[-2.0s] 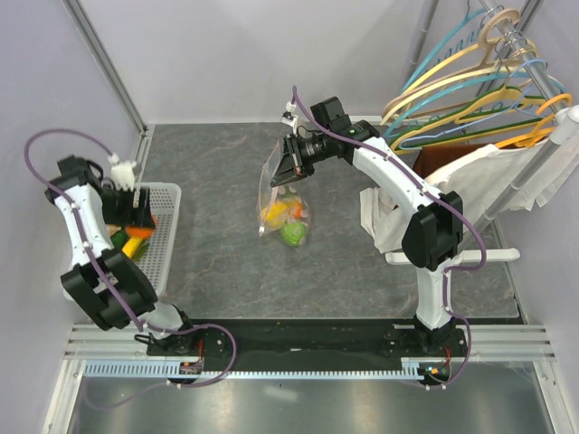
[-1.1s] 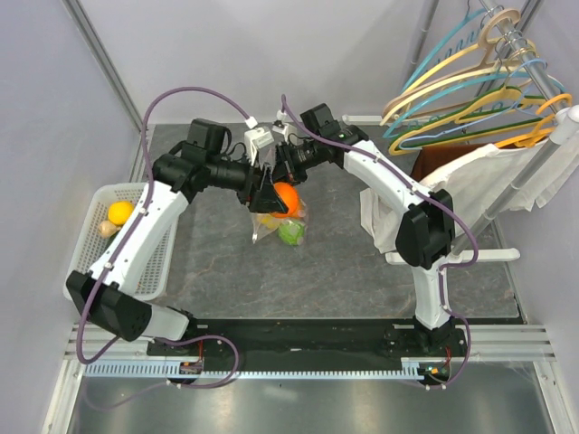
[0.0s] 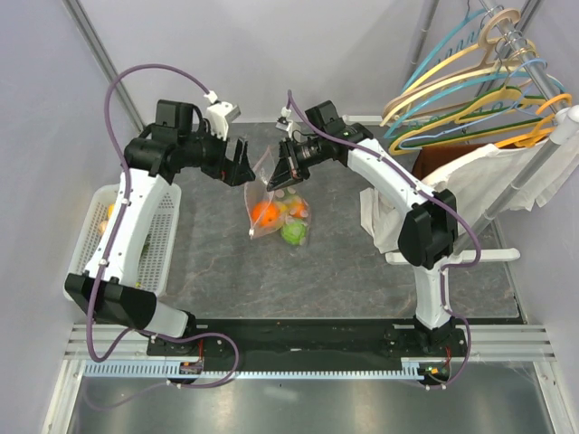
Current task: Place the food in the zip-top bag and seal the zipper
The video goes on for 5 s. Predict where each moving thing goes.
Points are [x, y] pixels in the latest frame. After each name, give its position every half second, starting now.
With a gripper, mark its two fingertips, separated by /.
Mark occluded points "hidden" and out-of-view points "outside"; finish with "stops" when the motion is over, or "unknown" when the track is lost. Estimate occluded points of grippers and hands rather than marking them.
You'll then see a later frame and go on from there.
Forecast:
clear zip-top bag: [276, 200] [282, 198] [283, 197] [283, 197] [283, 197] [283, 197] [283, 197] [281, 198] [279, 199] [282, 193] [291, 187]
orange fruit: [265, 213] [274, 209] [276, 208] [276, 208] [276, 208] [276, 208] [276, 208] [273, 208] [271, 209] [280, 207] [291, 208]
yellow lemon: [121, 212] [124, 214] [125, 214] [125, 214] [127, 213] [134, 196] [257, 163] [264, 168] [265, 173] [273, 179] [297, 181]
beige garlic bulb: [108, 229] hidden hidden hidden hidden hidden hidden hidden [127, 214] [127, 214] hidden
robot's left gripper: [231, 163]/[254, 176] [151, 192]/[180, 197] [115, 206]/[145, 214] [109, 204]/[138, 213] [112, 209]/[139, 217] [125, 195]/[149, 201] [253, 150]/[264, 171] [280, 179]/[290, 185] [256, 171]/[274, 176] [248, 143]/[273, 155] [204, 162]/[229, 168]
robot's right gripper: [269, 189]/[269, 189] [276, 179]/[276, 179] [277, 182]/[277, 182] [277, 182]/[277, 182] [277, 182]/[277, 182] [277, 182]/[277, 182] [277, 182]/[277, 182] [281, 184]/[281, 184] [281, 186]/[281, 186] [282, 174]/[282, 174] [295, 162]/[295, 162]

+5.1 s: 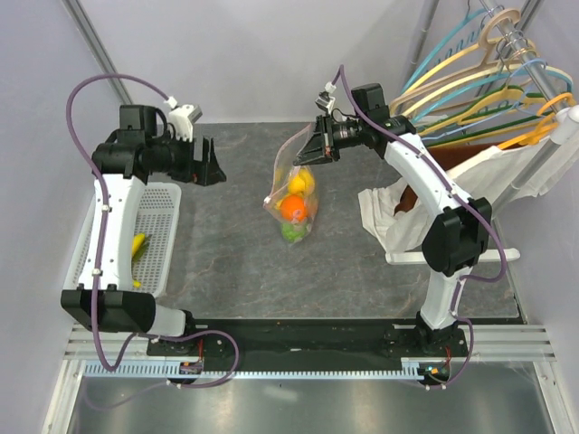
robot's left gripper: [201, 171]/[226, 177] [133, 223]/[160, 225] [124, 236]/[143, 239] [135, 227]/[151, 232] [132, 226]/[146, 231] [135, 225]/[147, 231] [131, 231]/[146, 238] [128, 230]/[141, 236] [128, 237]/[140, 243] [133, 240]/[143, 245] [138, 238]/[145, 241]

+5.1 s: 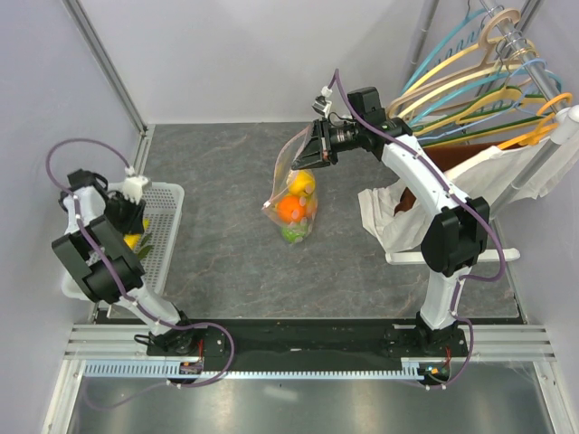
yellow banana: [128, 244] [200, 169] [257, 157] [285, 151] [293, 151] [288, 155] [285, 175] [276, 198] stops
robot's left gripper: [136, 228]/[143, 232] [204, 133]/[210, 141] [267, 119]/[275, 129] [303, 132]/[306, 145] [303, 133]/[304, 145] [301, 142]/[300, 154] [303, 159]/[301, 176] [257, 112]/[266, 150] [143, 155]/[174, 165] [112, 227]/[135, 231] [109, 235]/[129, 240]

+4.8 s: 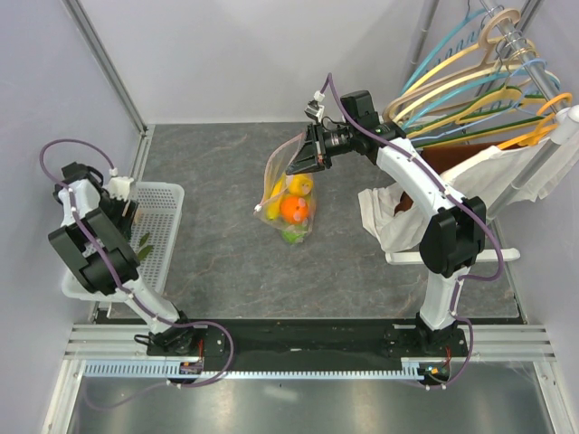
dark green cucumber: hidden hidden [128, 186] [258, 137] [285, 150] [279, 166] [275, 190] stops
robot's left gripper: [108, 233]/[129, 238] [117, 242]/[133, 246] [131, 186]/[142, 189] [254, 118]/[261, 132] [291, 132]/[299, 141] [282, 144]/[292, 151] [250, 125]/[274, 140] [133, 161]/[156, 160] [117, 191]/[137, 189] [118, 201]/[135, 200] [122, 208]/[141, 206]

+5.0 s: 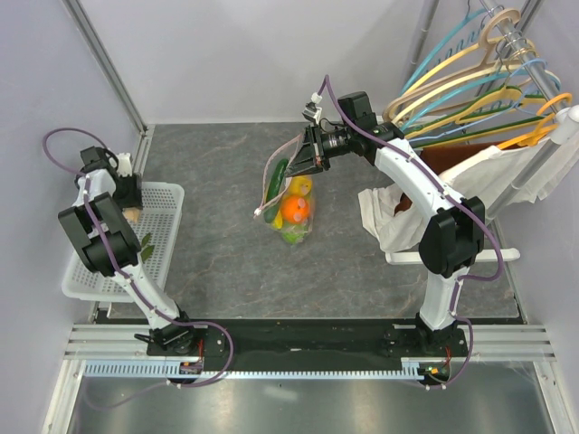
clear zip-top bag: [287, 191] [287, 191] [287, 191] [287, 191] [287, 191] [288, 193] [286, 199] [280, 208] [274, 219] [271, 223] [272, 217]
orange fruit: [295, 209] [295, 209] [295, 209] [295, 209] [295, 210] [297, 212] [298, 219] [294, 229] [288, 238] [285, 231] [283, 220]
yellow lemon: [299, 185] [299, 185] [299, 185] [299, 185] [299, 186] [298, 188] [296, 193] [291, 201] [283, 211] [268, 215] hidden
yellow banana: [278, 207] [278, 207] [278, 207] [278, 207] [279, 209] [280, 213] [280, 220] [277, 230] [271, 242] [268, 245] [269, 240]
dark green cucumber: [275, 190] [275, 190] [275, 190] [275, 190] [276, 192] [276, 196] [275, 202] [269, 211] [261, 223] [262, 232] [268, 226]
beige garlic bulb: [132, 213] [133, 216] [139, 195] [244, 167] hidden hidden [275, 216] [270, 226] [264, 238] hidden [293, 217]
round light green vegetable: [293, 231] [293, 231] [293, 231] [293, 231] [294, 232] [294, 234] [294, 241] [291, 252] [287, 260] [293, 254] [299, 246]
robot's left gripper: [123, 209]/[142, 208] [127, 214]/[145, 212] [135, 202]/[147, 201] [249, 142]/[258, 154] [286, 160]/[295, 170] [274, 157]/[294, 177] [252, 149]/[268, 180] [247, 188]/[245, 224] [259, 215]/[247, 243] [268, 244]/[268, 244] [276, 206]/[276, 206]
robot's right gripper: [286, 175]/[286, 175] [286, 175]/[286, 175] [286, 175]/[286, 175] [286, 175]/[286, 175] [286, 176]/[286, 176] [287, 176]/[287, 176] [286, 177]/[286, 177] [278, 187]/[278, 187] [267, 201]/[267, 201] [254, 203]/[255, 203] [274, 168]/[279, 167]

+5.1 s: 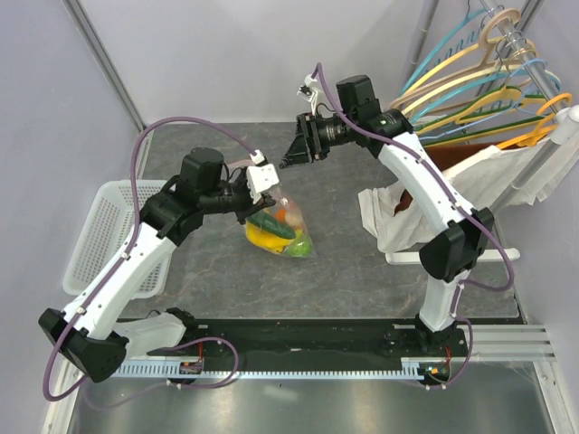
clear zip-top bag: [273, 214] [277, 208] [277, 205] [277, 205] [278, 207] [279, 208] [280, 210] [283, 212] [282, 212] [284, 214] [288, 215]
orange fruit: [282, 218] [284, 201] [281, 199] [282, 199] [283, 200] [284, 202] [286, 203] [288, 203] [289, 204] [293, 205] [297, 207]
yellow banana: [270, 239] [273, 229] [276, 227] [276, 227] [277, 229] [278, 231] stops
dark green cucumber: [269, 222] [274, 212] [278, 212] [279, 213] [280, 215] [281, 217] stops
beige garlic bulb: [293, 217] [299, 199] [300, 195] [302, 195] [303, 197] [302, 199] [302, 202] [302, 204] [303, 205] [305, 206] [308, 209]
round light green vegetable: [299, 245] [307, 229] [306, 224] [306, 223] [307, 224] [308, 225] [308, 226] [309, 227] [310, 229] [311, 231] [314, 235]
robot's left gripper: [275, 202]/[275, 202] [286, 190]/[286, 190] [294, 191]/[294, 191] [297, 194]/[297, 194] [297, 197]/[297, 197] [298, 201]/[298, 201] [293, 195]/[298, 208] [289, 170]/[292, 199] [310, 178]/[310, 197] [310, 188]/[310, 188] [292, 180]/[292, 181]
robot's right gripper: [280, 165]/[286, 162] [317, 193]/[323, 184] [305, 200]/[309, 189] [305, 199]/[308, 190] [318, 215]/[323, 196] [306, 201]/[310, 190] [306, 196]/[306, 196] stops

